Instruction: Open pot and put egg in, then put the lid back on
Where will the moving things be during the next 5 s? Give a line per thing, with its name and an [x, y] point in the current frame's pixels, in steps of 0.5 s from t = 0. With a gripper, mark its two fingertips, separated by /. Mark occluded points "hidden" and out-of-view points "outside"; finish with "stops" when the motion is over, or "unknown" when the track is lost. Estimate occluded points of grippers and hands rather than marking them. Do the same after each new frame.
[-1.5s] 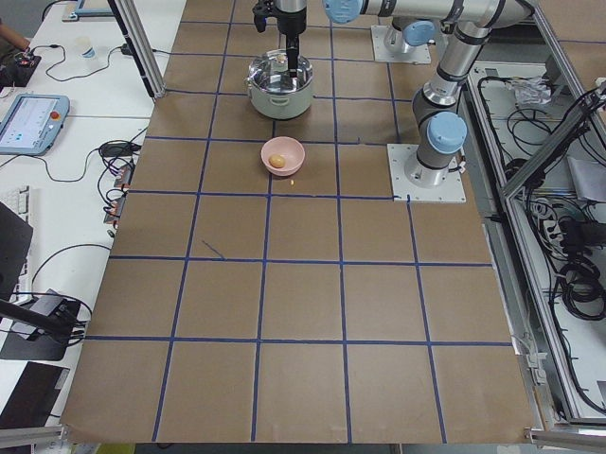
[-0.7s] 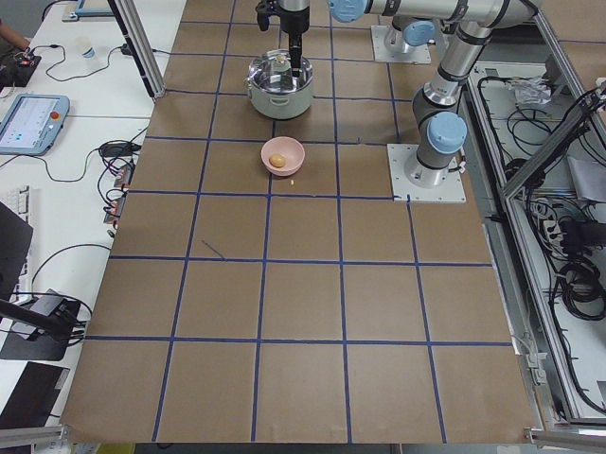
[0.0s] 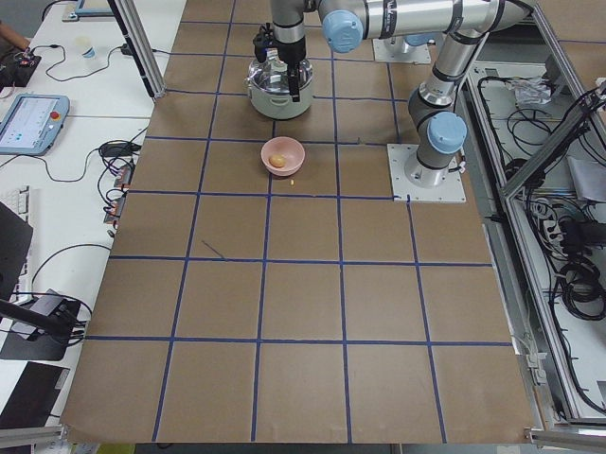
robot's left gripper: [297, 101]/[297, 81] [292, 123]/[292, 102] [292, 138]/[292, 117] [285, 149]/[286, 129] [282, 157]/[284, 137] [282, 159]/[285, 139] [278, 162]/[283, 143] stops
robot's right gripper: outside outside [279, 27]/[277, 13] [278, 59]/[278, 44] [281, 67]/[281, 52] [280, 70]/[280, 56] [281, 70]/[280, 61] [280, 68]/[279, 60] [282, 35]/[282, 27] outside outside

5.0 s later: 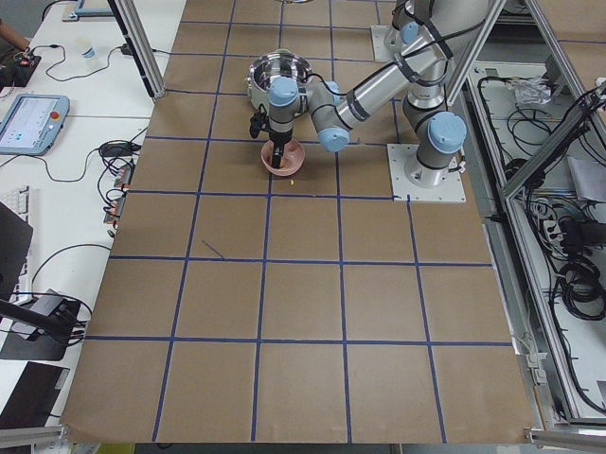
brown egg: [276, 161] [276, 161] [275, 161] [275, 161] [274, 160] [274, 160] [273, 158] [269, 150] [264, 141] [262, 108] [263, 91]
robot's left gripper: [277, 167]/[282, 147] [277, 167]/[281, 147] [277, 170]/[281, 150] [276, 170]/[280, 151] [276, 169]/[280, 152] [277, 166]/[279, 156] [277, 166]/[278, 156] [273, 164]/[275, 154] [269, 150]/[271, 140] [266, 118]/[267, 108] [266, 87]/[266, 78]

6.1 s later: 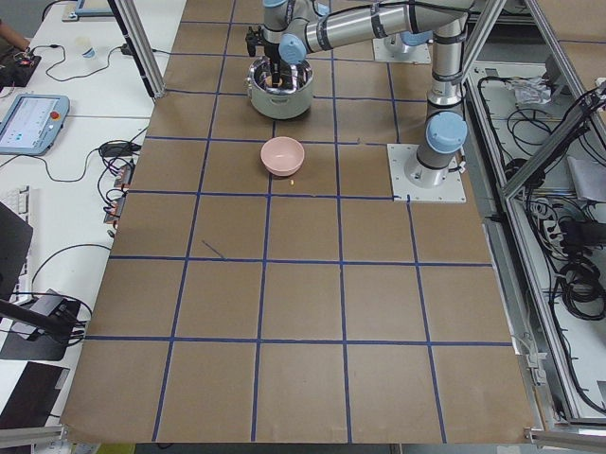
robot's left gripper: [275, 88]/[274, 80] [275, 92]/[275, 85] [274, 94]/[275, 87] [275, 96]/[275, 89] [270, 91]/[271, 79] [265, 85]/[265, 71] [269, 94]/[268, 77] [286, 81]/[285, 62] [291, 76]/[290, 58] stops
robot's right gripper: outside outside outside outside outside outside [274, 23]/[275, 15] [275, 55]/[276, 47] [277, 68]/[278, 59] [279, 73]/[280, 65] [278, 74]/[279, 65]

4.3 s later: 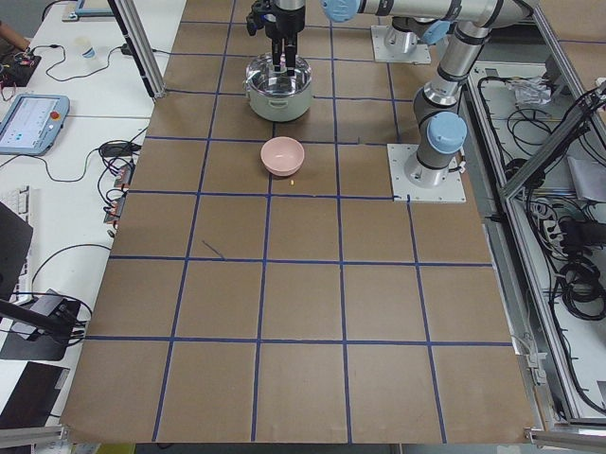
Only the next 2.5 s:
robot's right gripper: [278, 72]/[279, 63] [279, 74]/[279, 65] [278, 74]/[279, 64] [279, 40]/[282, 26] outside outside

